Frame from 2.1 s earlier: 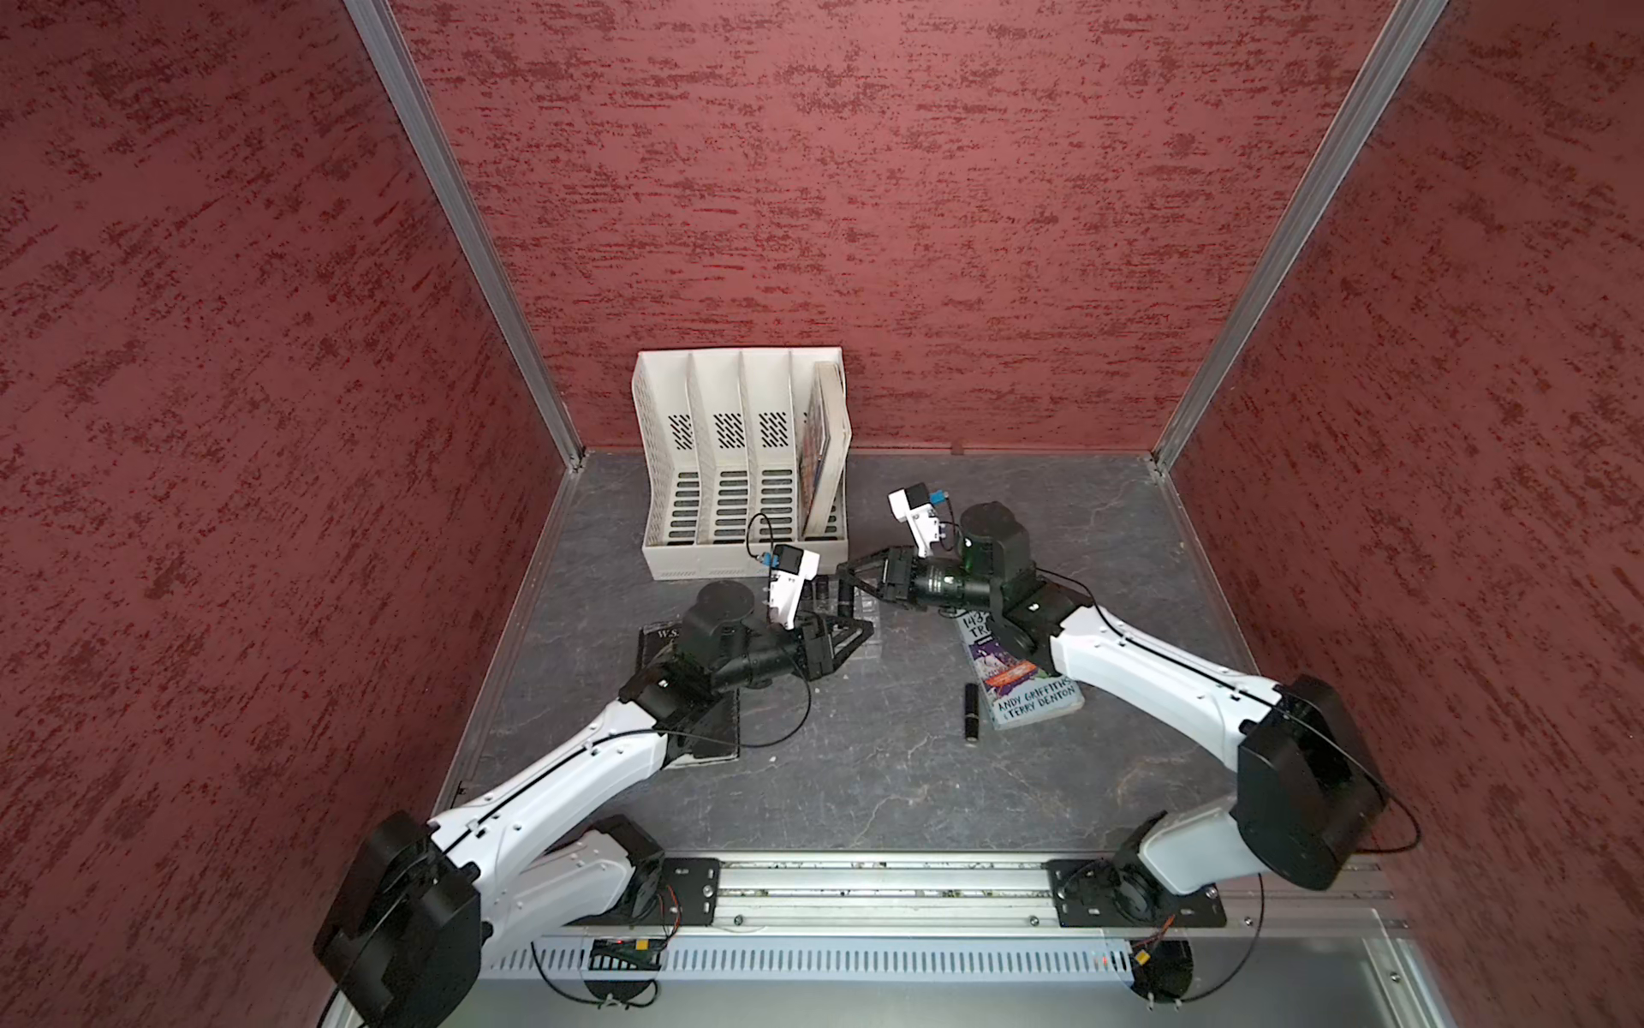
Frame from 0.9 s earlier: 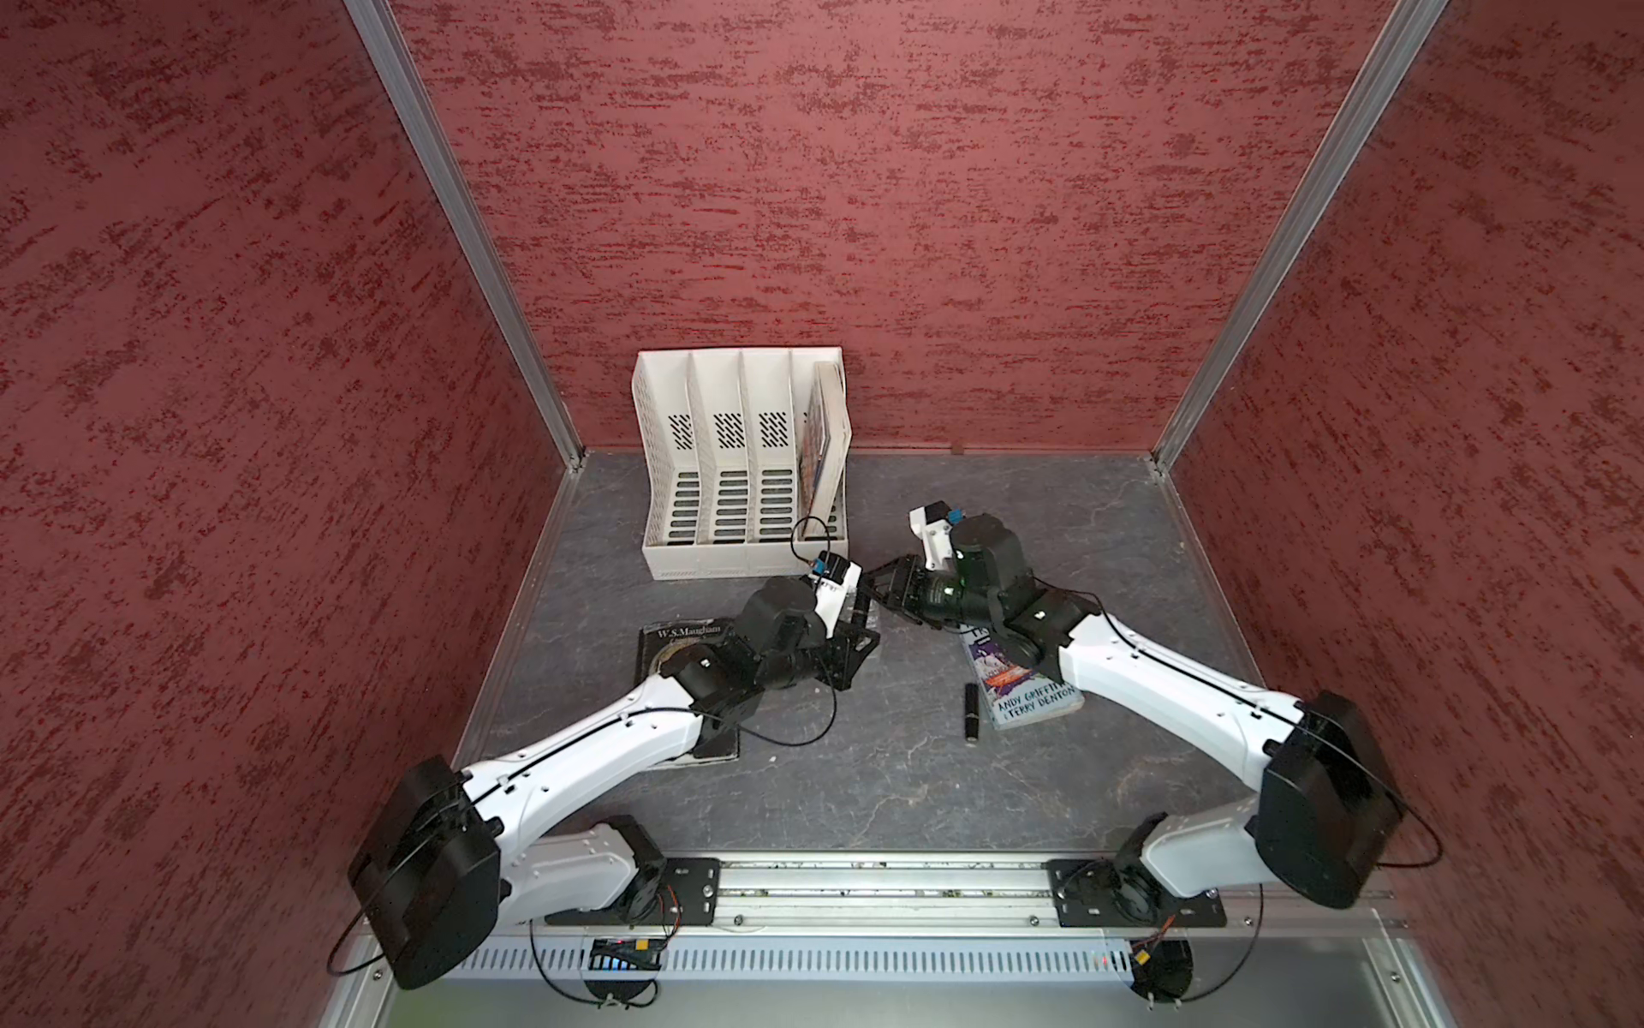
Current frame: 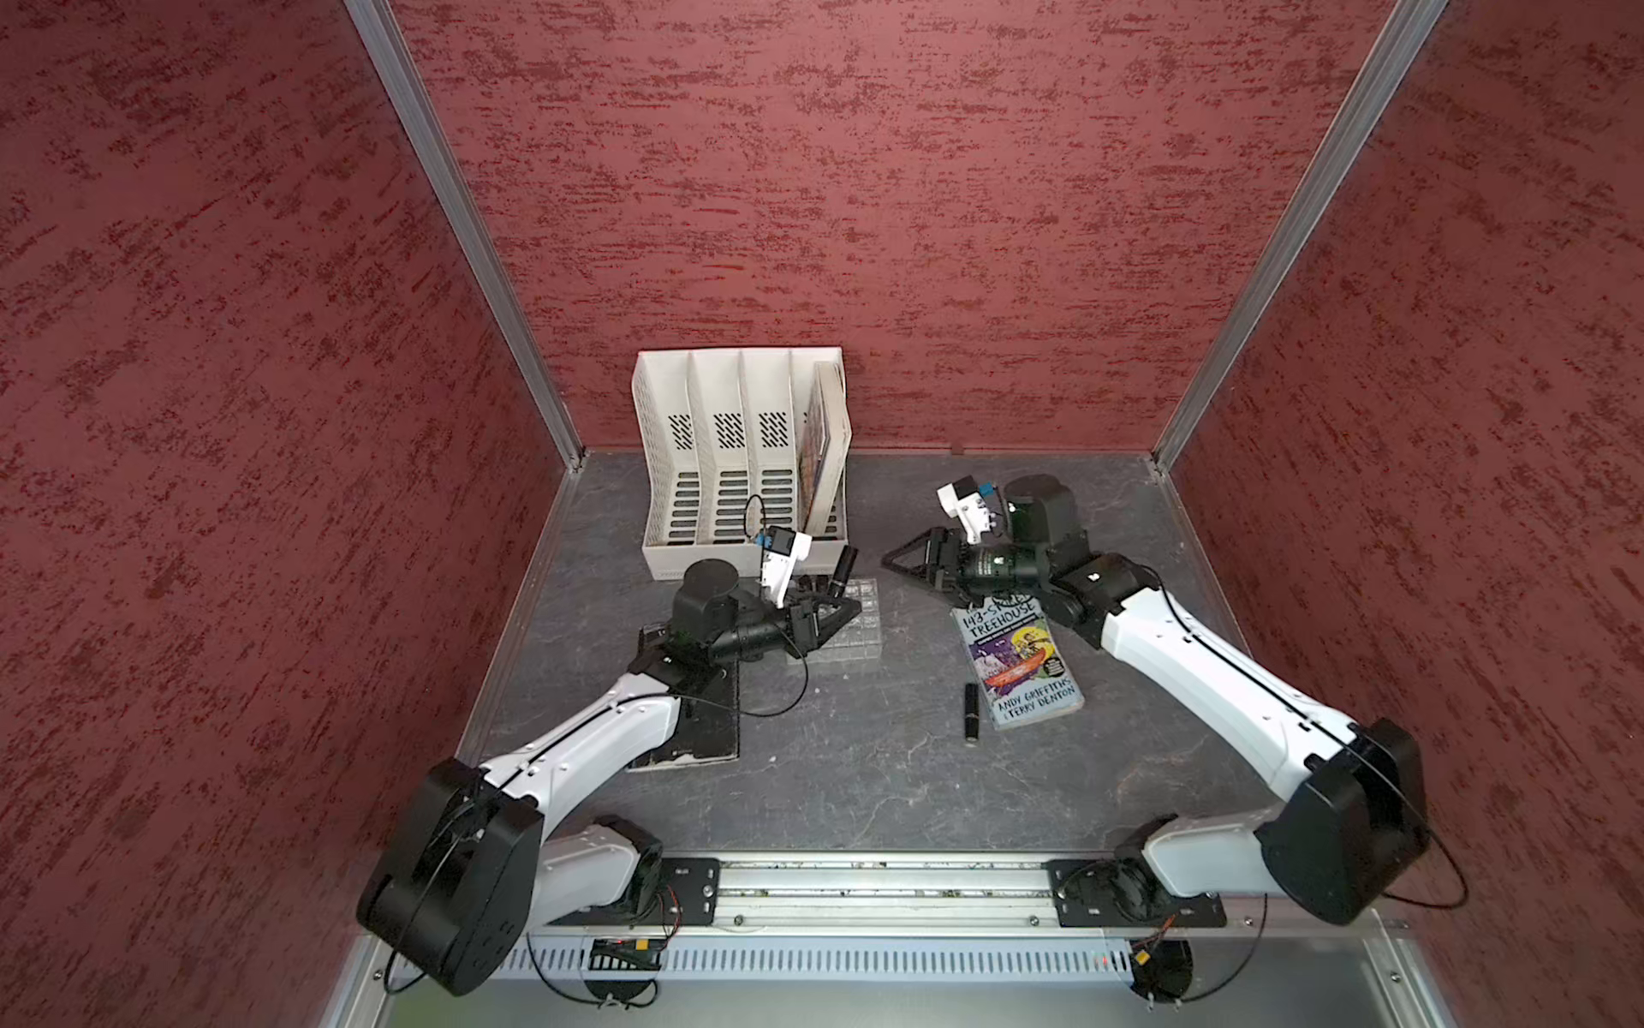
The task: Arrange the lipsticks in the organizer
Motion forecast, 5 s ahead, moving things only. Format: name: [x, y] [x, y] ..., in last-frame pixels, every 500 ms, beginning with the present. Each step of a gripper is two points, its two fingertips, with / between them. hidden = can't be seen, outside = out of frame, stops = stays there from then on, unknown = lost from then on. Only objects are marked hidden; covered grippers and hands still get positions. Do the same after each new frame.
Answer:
robot's left gripper: [854, 604]/[860, 607] [875, 611]/[878, 616] [878, 611]/[886, 621] [735, 573]/[791, 565] [691, 606]/[747, 586] [699, 601]/[753, 583] [703, 597]/[755, 580] [704, 597]/[755, 581] [772, 603]/[827, 608] [857, 640]/[911, 659] [848, 642]/[902, 657]
robot's right gripper: [883, 562]/[903, 577] [875, 558]/[893, 570] [852, 571]/[859, 575] [869, 546]/[880, 549] [838, 557]/[850, 557] [838, 558]/[850, 557] [836, 561]/[848, 561] [832, 564]/[856, 563] [920, 596]/[945, 599] [969, 705]/[993, 707] [962, 718]/[983, 719]

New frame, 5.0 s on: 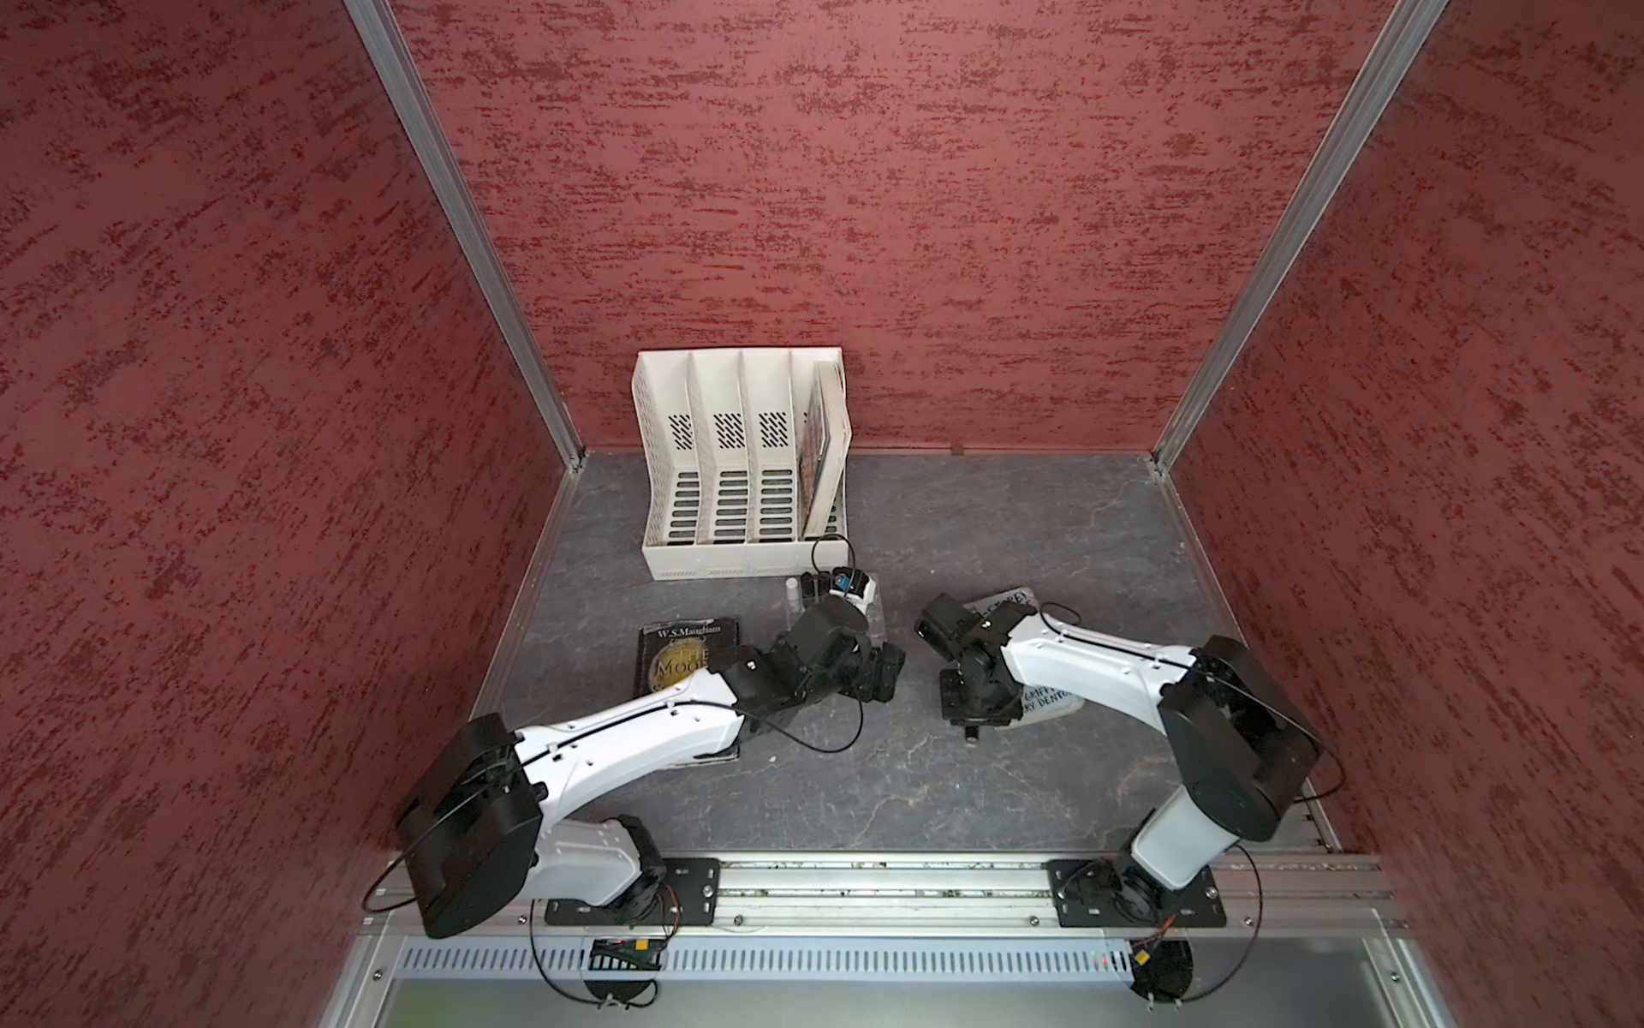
black lipstick: [971, 709] [958, 696] [868, 617] [842, 610] [835, 612] [835, 612] [837, 609] [853, 601] [885, 609] stops
robot's left gripper: [848, 642]/[902, 657] [832, 649]/[868, 655] [842, 672]/[865, 670] [846, 646]/[858, 648] [841, 639]/[850, 641] [843, 632]/[849, 633] [846, 630]/[851, 631] [859, 632]/[870, 638] [867, 628]/[878, 637] stops
robot's right gripper: [962, 718]/[983, 719] [950, 695]/[963, 695] [863, 614]/[871, 614] [836, 597]/[839, 598] [829, 597]/[831, 598] [827, 598]/[829, 599] [826, 596]/[829, 599] [854, 559]/[872, 572] [912, 593]/[941, 607] [903, 599]/[928, 613] [896, 597]/[913, 608]

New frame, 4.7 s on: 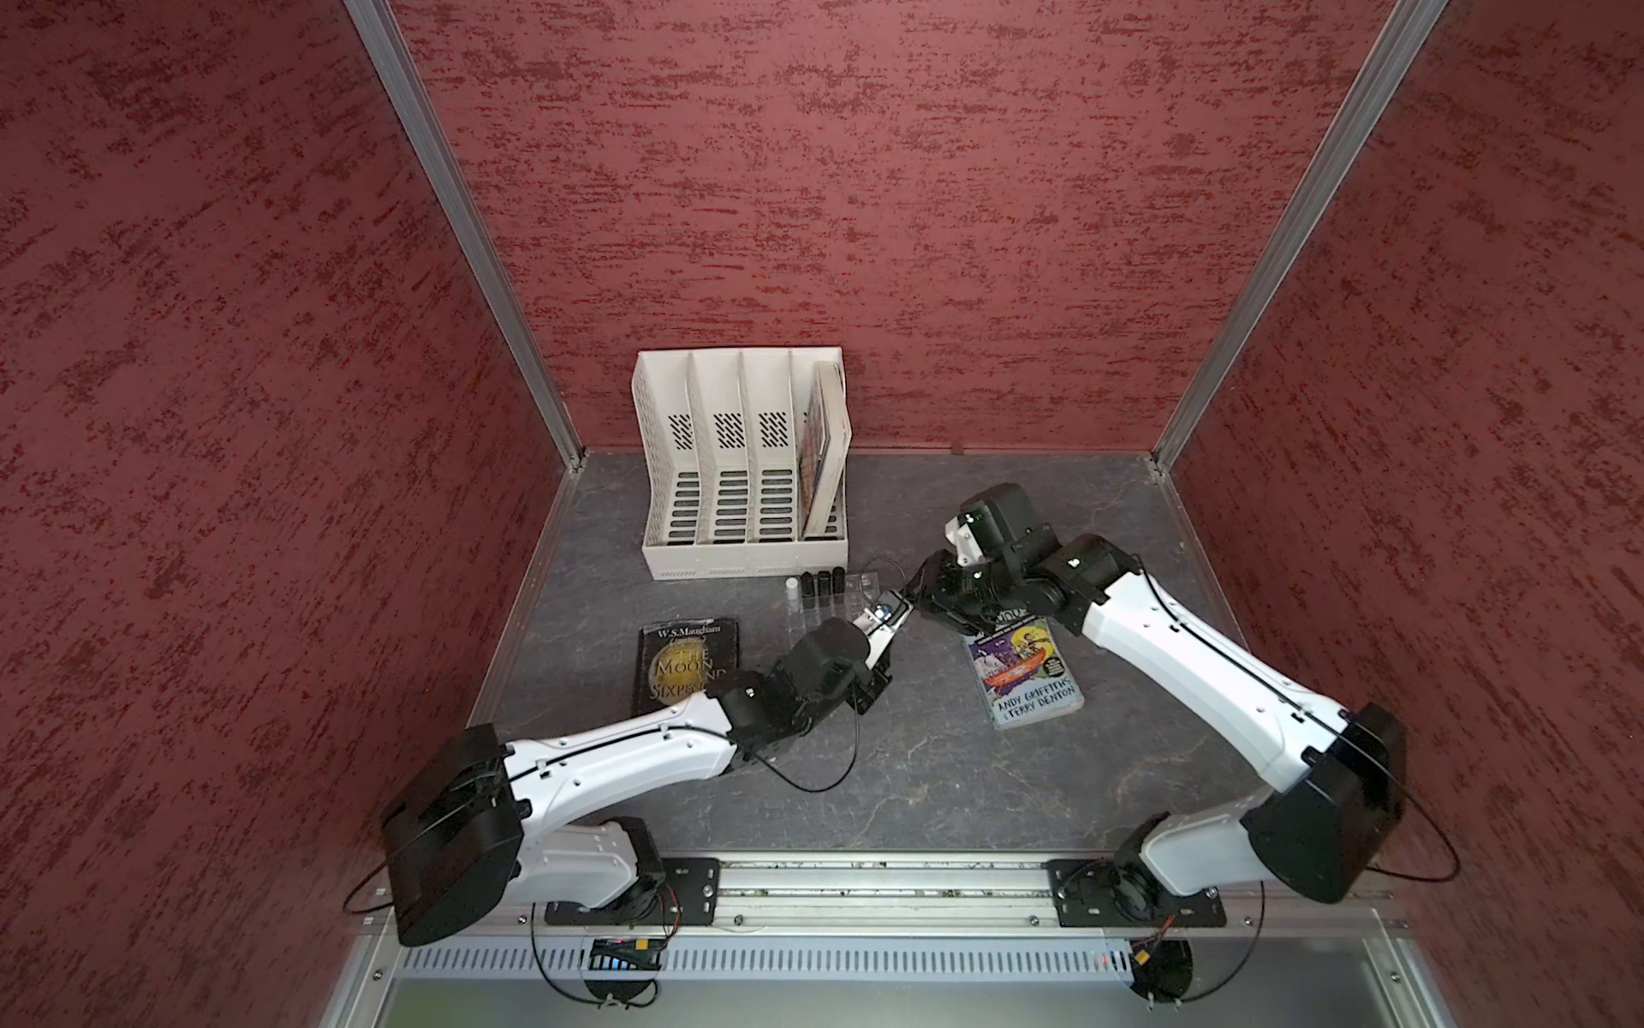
black lipstick: [896, 612] [895, 604] [887, 592] [866, 587] [853, 578] stops
robot's left gripper: [878, 632]/[889, 642] [880, 628]/[890, 638] [821, 588]/[871, 620] [729, 599]/[770, 588] [737, 597]/[776, 586] [738, 599]/[776, 589] [738, 599]/[776, 589] [739, 599]/[776, 589] [693, 595]/[743, 581] [587, 618]/[652, 590] [619, 590]/[679, 576]
robot's right gripper: [898, 599]/[921, 612] [897, 595]/[909, 603] [877, 570]/[887, 572] [851, 581]/[859, 573] [843, 570]/[850, 561] [839, 560]/[847, 551] [842, 563]/[849, 554] [843, 567]/[854, 551] [865, 538]/[897, 519] [1066, 579]/[1135, 586] [1057, 584]/[1122, 591]

